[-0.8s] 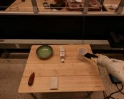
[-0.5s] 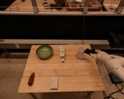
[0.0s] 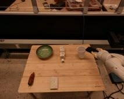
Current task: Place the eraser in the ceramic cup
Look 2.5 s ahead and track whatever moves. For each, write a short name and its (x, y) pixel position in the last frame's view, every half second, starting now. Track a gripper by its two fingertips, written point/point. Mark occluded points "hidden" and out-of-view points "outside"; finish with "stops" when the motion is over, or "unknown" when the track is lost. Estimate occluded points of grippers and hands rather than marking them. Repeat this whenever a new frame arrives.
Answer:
black eraser: (92, 50) (91, 48) (88, 47) (85, 47) stops
translucent plastic cup: (81, 52) (84, 53) stops
robot gripper: (92, 52)/(96, 49) (91, 50)/(96, 47) (89, 50)/(93, 46) (86, 49)/(90, 45) stops

